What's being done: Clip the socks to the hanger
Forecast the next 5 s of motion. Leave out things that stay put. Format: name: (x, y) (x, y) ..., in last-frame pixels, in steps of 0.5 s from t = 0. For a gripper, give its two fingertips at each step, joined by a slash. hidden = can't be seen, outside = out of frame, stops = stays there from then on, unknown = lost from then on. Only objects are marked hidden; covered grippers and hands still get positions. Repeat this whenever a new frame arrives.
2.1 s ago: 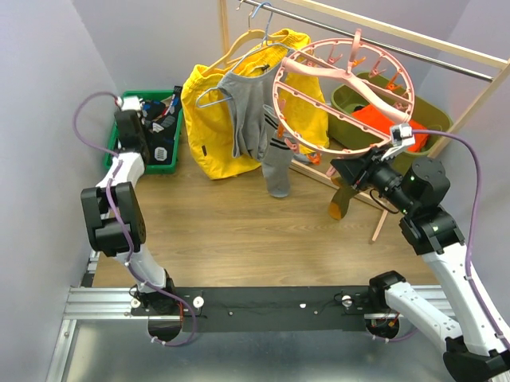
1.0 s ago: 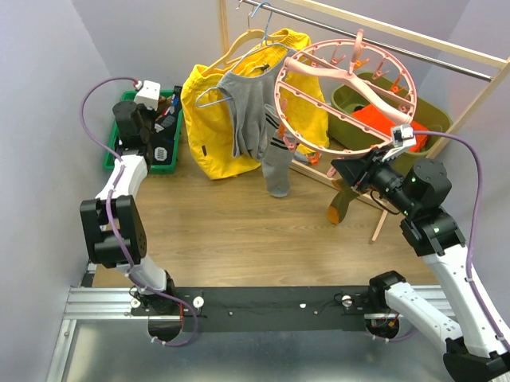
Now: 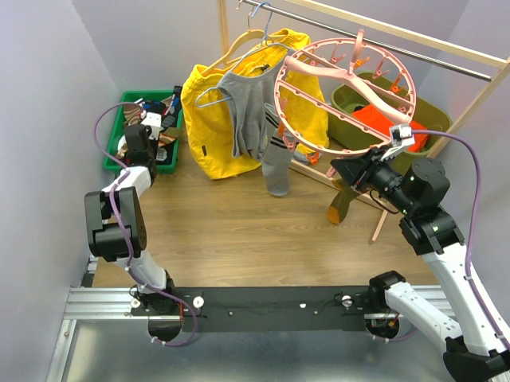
olive sock with orange toe: (166, 136) (171, 139) hidden hidden hidden hidden (186, 151) (228, 181) (286, 223) (297, 222) (298, 214)
robot's left gripper: (136, 147)/(146, 149) (161, 128)/(173, 134) (173, 123)/(187, 129) (176, 131)/(184, 134) (179, 131)/(179, 131) (162, 115)/(162, 115) (154, 82)/(154, 82) (221, 132)/(221, 132) (295, 197)/(295, 197) (317, 195)/(317, 195) (314, 186)/(314, 186)

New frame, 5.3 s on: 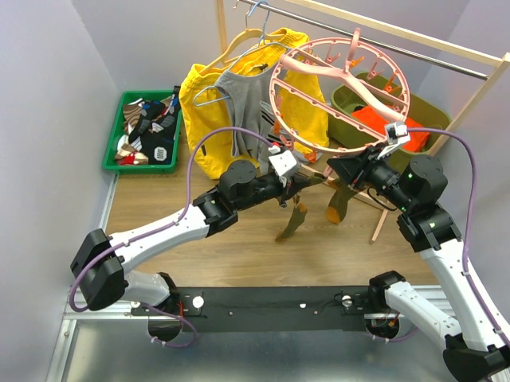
olive sock with orange toe: (299, 208) (300, 207) (302, 204) (302, 203) (304, 204) (307, 203) (309, 203) (311, 202) (315, 199) (318, 197) (321, 197)
robot's left gripper: (311, 181)/(311, 181) (313, 181)/(313, 181) (315, 178)/(315, 178) (315, 175)/(315, 175) (319, 177)/(319, 177) (323, 176)/(323, 176) (325, 173)/(325, 173) (307, 167)/(316, 182) (286, 154)/(299, 170) (304, 148)/(314, 163) (316, 149)/(320, 157)
robot's right gripper: (329, 159)/(333, 158) (329, 160)/(332, 158) (328, 160)/(332, 159) (328, 161)/(331, 159) (327, 161)/(331, 159) (326, 162)/(330, 160) (322, 168)/(333, 160) (322, 171)/(337, 161) (325, 172)/(341, 163) (327, 172)/(343, 162) (330, 172)/(346, 161)

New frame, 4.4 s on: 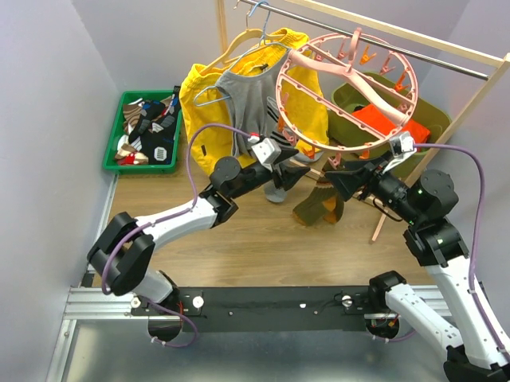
pink round clip hanger: (347, 92) (345, 92) (343, 91) (342, 91) (339, 92) (335, 91) (333, 91) (332, 91) (328, 91) (330, 90) (332, 91)
olive sock with orange toe: (318, 197) (320, 197) (323, 197) (325, 194) (331, 192) (334, 191) stops
olive sock with orange toe: (339, 197) (341, 196) (343, 195) (345, 192) (347, 196) (349, 193) (350, 189) stops
grey sock with black stripes: (279, 168) (279, 168) (278, 168) (275, 160) (275, 173) (278, 172) (282, 171) (285, 171) (285, 184) (285, 173) (289, 183)
grey sock with black stripes: (285, 135) (283, 137) (280, 139) (278, 139) (273, 146) (271, 148) (271, 151) (270, 153) (268, 160) (271, 155) (272, 160)
robot's left gripper: (300, 151)/(311, 167) (314, 149)/(319, 157) (323, 151)/(328, 158) (324, 153)/(327, 156) (325, 156)/(327, 159) (330, 157)/(332, 160) (331, 157)/(333, 161) (328, 159)/(332, 165) (327, 160)/(328, 161) (326, 161)/(327, 162) (330, 164)/(330, 165)
robot's right gripper: (327, 172)/(343, 162) (330, 173)/(346, 162) (323, 175)/(337, 162) (319, 172)/(331, 162) (323, 161)/(334, 156) (325, 153)/(334, 151) (329, 151)/(332, 151) (331, 149)/(332, 149) (331, 152)/(338, 151) (327, 160)/(341, 155) (323, 158)/(333, 155)

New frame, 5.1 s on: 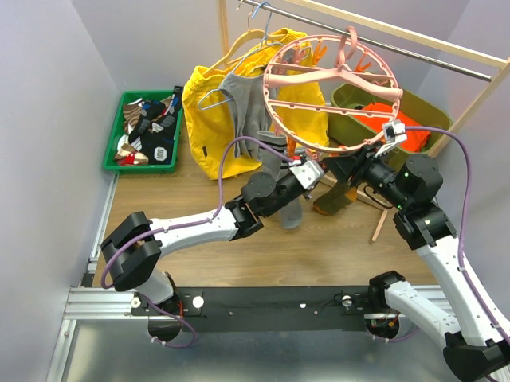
grey sock with black stripes: (290, 187) (287, 171) (290, 173) (289, 176) (286, 175) (287, 175) (288, 175) (289, 175) stops
robot's left gripper: (330, 164)/(331, 165) (328, 162)/(332, 168) (322, 158)/(332, 171) (281, 156)/(300, 173) (189, 144)/(212, 143) (132, 139)/(151, 131) (130, 123)/(148, 117) (137, 126)/(146, 123) (137, 121)/(137, 121) (144, 143)/(144, 143) (146, 158)/(161, 155)

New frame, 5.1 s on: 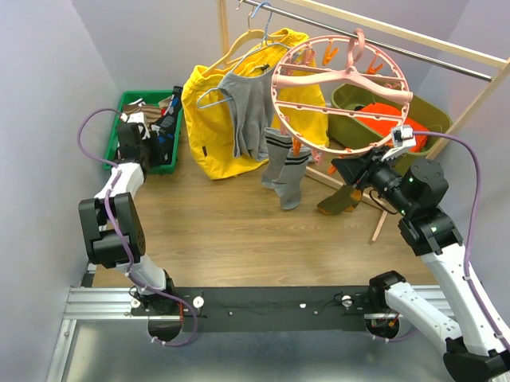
black sock with blue marks: (155, 148) (153, 146) (155, 141) (151, 125) (150, 107) (181, 134) (257, 191) (280, 207) (285, 204) (288, 201) (291, 198)
robot's left gripper: (145, 156)/(161, 153) (147, 129)/(160, 127) (160, 136)/(161, 136) (151, 115)/(151, 115) (107, 51)/(107, 51) (188, 97)/(188, 97) (263, 181)/(263, 181) (294, 185)/(294, 185) (301, 182)/(301, 182) (305, 178)/(305, 178) (306, 175)/(306, 175)

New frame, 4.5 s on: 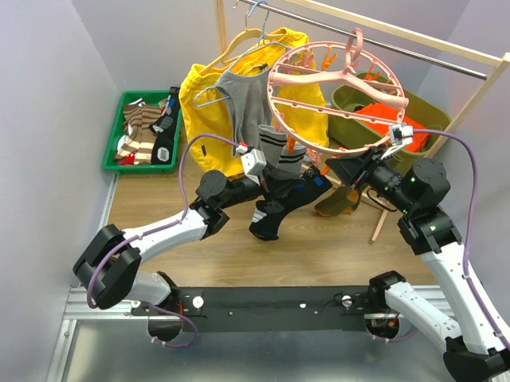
pink round clip hanger: (337, 97) (337, 97) (336, 98) (339, 96) (344, 89) (345, 84) (345, 85) (344, 86) (342, 89) (341, 92) (344, 93)
olive sock with orange toe: (338, 194) (338, 195) (337, 196) (338, 197) (340, 195) (340, 193) (339, 193) (338, 193) (341, 196) (345, 197) (349, 194)
black sock with blue marks: (288, 201) (291, 198) (294, 195) (299, 194) (296, 189) (308, 188) (309, 191) (311, 195) (317, 200) (323, 205) (328, 205)
grey sock with black stripes: (286, 175) (286, 175) (287, 174) (289, 173) (293, 171) (297, 167) (290, 166) (284, 166) (289, 175) (295, 182) (301, 178)
grey sock with black stripes: (270, 156) (270, 156) (270, 155) (272, 154) (276, 151) (280, 145) (278, 142) (276, 140) (277, 153) (280, 164) (284, 164)
robot's left gripper: (305, 178)/(305, 178) (306, 175)/(306, 175) (312, 171)/(312, 171) (317, 172)/(317, 172) (308, 164)/(315, 179) (299, 159)/(310, 174) (306, 155)/(320, 169) (310, 147)/(319, 155) (313, 151)/(316, 154) (319, 163)/(323, 166) (320, 164)/(324, 167)
robot's right gripper: (328, 160)/(332, 158) (327, 160)/(331, 159) (327, 160)/(331, 159) (326, 162)/(334, 159) (328, 163)/(342, 158) (331, 162)/(346, 155) (326, 168)/(339, 159) (324, 171)/(337, 162) (321, 170)/(333, 162) (321, 165)/(331, 160) (326, 158)/(333, 156)

